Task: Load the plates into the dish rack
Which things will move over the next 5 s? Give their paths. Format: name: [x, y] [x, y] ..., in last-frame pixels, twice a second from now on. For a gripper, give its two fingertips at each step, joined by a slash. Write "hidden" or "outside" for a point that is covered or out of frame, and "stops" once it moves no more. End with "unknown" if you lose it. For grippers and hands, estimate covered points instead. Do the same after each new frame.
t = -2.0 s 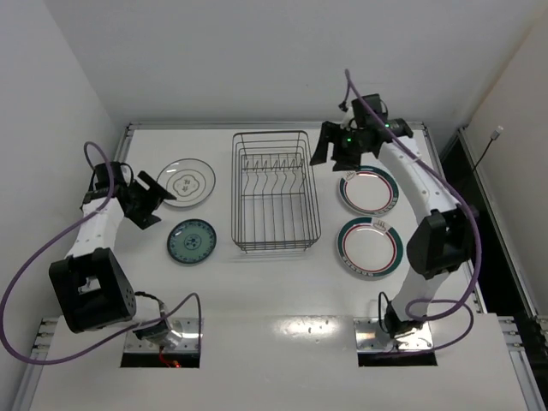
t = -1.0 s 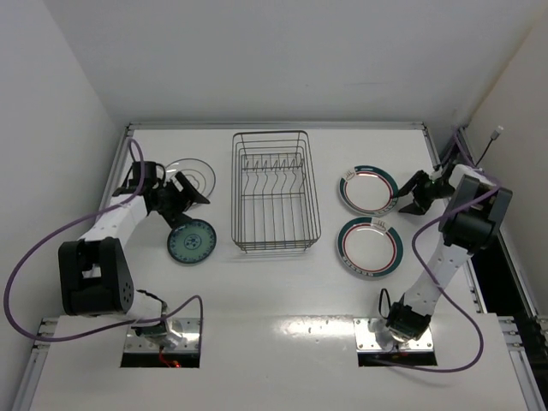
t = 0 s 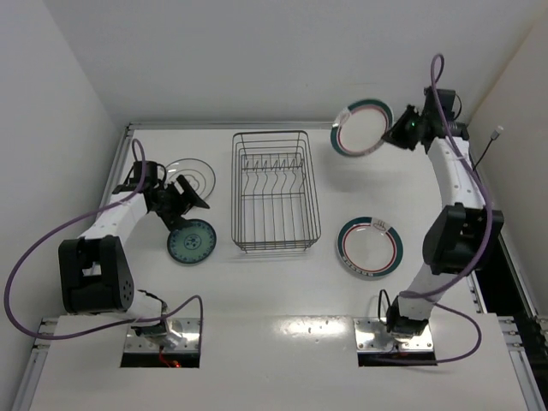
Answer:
white plate with green and red rim: [362, 128] [316, 134] [316, 151] [305, 160] [300, 163] stops
white plate with green and red rim: [370, 247] [370, 247] [370, 247] [370, 247] [370, 247] [370, 247] [370, 247] [370, 247] [364, 242] [375, 203] [370, 136]
robot's right gripper: [383, 137]/[384, 137] [339, 134]/[339, 134] [333, 145]/[333, 145] [318, 150]/[318, 150] [308, 159]/[308, 159] [296, 163]/[312, 161] [384, 199]/[405, 211] [390, 244]/[406, 260] [383, 255]/[387, 261] [386, 226]/[387, 227] [383, 124]/[383, 124]

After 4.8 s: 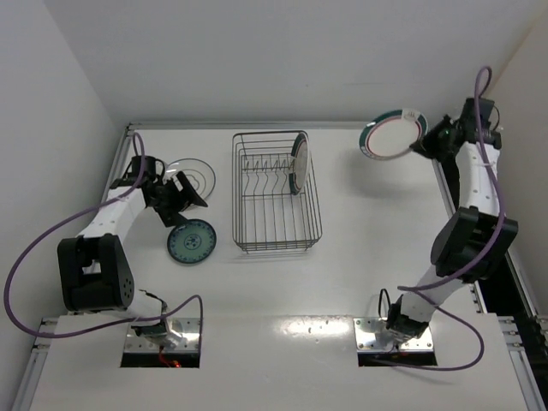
white plate with green and red rim: [393, 134] [332, 138] [290, 144] [292, 152] [289, 157] [289, 164] stops
white plate with dark floral emblem: [186, 182] [186, 182] [186, 182] [186, 182] [186, 182] [186, 182] [186, 182] [186, 182] [190, 174] [207, 150] [236, 141]
robot's left gripper: [192, 219]/[207, 205] [191, 221]/[206, 207] [194, 225]/[211, 213] [194, 225]/[211, 214] [191, 229]/[208, 217] [179, 237]/[196, 223] [161, 238]/[172, 219] [167, 204]/[172, 189] [174, 192]/[174, 191] [169, 164]/[169, 164] [226, 167]/[226, 167]
robot's right gripper: [411, 145]/[411, 146] [337, 115]/[337, 115] [304, 138]/[304, 138] [307, 132]/[307, 132] [294, 149]/[294, 149] [283, 159]/[296, 156] [290, 134]/[318, 130] [298, 170]/[323, 164] [312, 167]/[337, 164] [297, 174]/[319, 172] [269, 166]/[282, 172]

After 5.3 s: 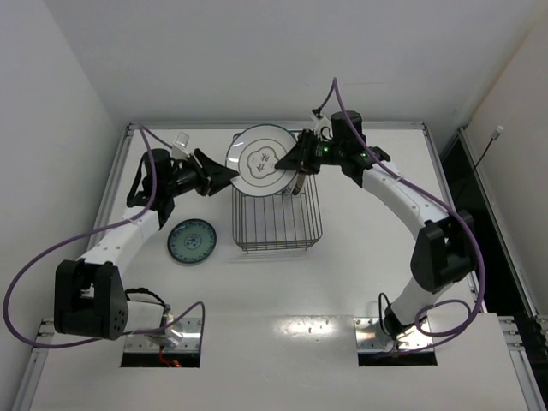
white plate with dark floral emblem: [263, 160] [281, 122] [288, 148] [287, 149] [284, 148] [282, 147] [279, 148] [279, 159] stops
robot's left gripper: [237, 178]/[239, 173] [200, 202]/[218, 187] [179, 215]/[199, 200] [172, 222]/[192, 205] [171, 233]/[191, 217] [170, 233]/[190, 217] [170, 234]/[190, 218] [169, 235]/[189, 218] [165, 251]/[186, 232] [166, 268]/[185, 245] [198, 283]/[206, 260]
robot's right gripper: [277, 167]/[278, 167] [294, 128]/[295, 129] [297, 154]/[298, 154] [294, 152]/[295, 152] [292, 148]/[293, 148] [285, 149]/[286, 148] [285, 147]/[287, 146] [282, 162]/[283, 162] [277, 166]/[288, 164] [278, 149]/[302, 147] [299, 184]/[323, 181]

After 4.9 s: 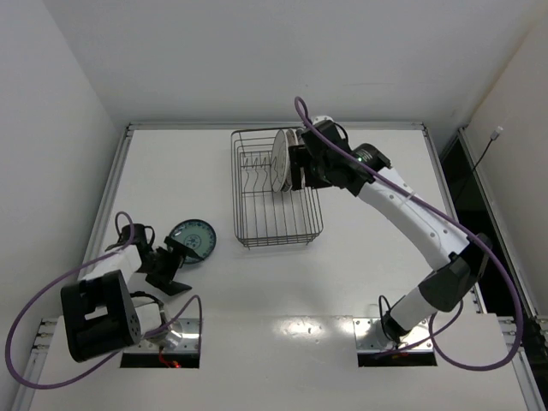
small teal patterned plate: [192, 241] [192, 241] [192, 240] [194, 228] [192, 189] [235, 201] [256, 186] [270, 144] [272, 138] [279, 146] [277, 149]
robot's left gripper: [194, 285]/[204, 260] [202, 272]/[205, 258] [193, 261]/[195, 249] [188, 251]/[188, 251] [183, 205]/[183, 205] [224, 219]/[224, 219] [240, 219]/[241, 217] [211, 209]/[225, 195] [198, 225]/[215, 211] [193, 230]/[211, 216] [192, 234]/[211, 222]
robot's right gripper: [296, 180]/[320, 177] [308, 177]/[332, 176] [314, 174]/[338, 173] [326, 167]/[351, 167] [286, 186]/[302, 185] [267, 202]/[279, 205] [271, 209]/[271, 209] [288, 154]/[288, 154] [287, 150]/[287, 150] [288, 157]/[288, 157] [288, 155]/[289, 155]

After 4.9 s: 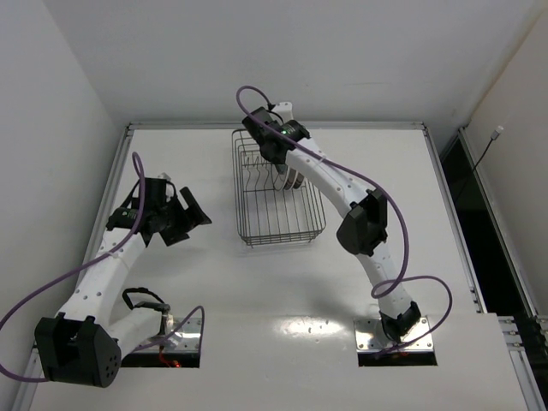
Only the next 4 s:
small teal patterned plate: [278, 149] [272, 151] [268, 152] [263, 156] [266, 157] [268, 156] [269, 158] [271, 166] [274, 167]
robot's right gripper: [288, 156]/[289, 156] [285, 156]/[286, 156] [279, 154]/[279, 154] [276, 153]/[277, 153] [276, 157]/[277, 157] [282, 155]/[282, 155] [282, 162]/[282, 162] [274, 171]/[280, 171] [263, 152]/[293, 153]

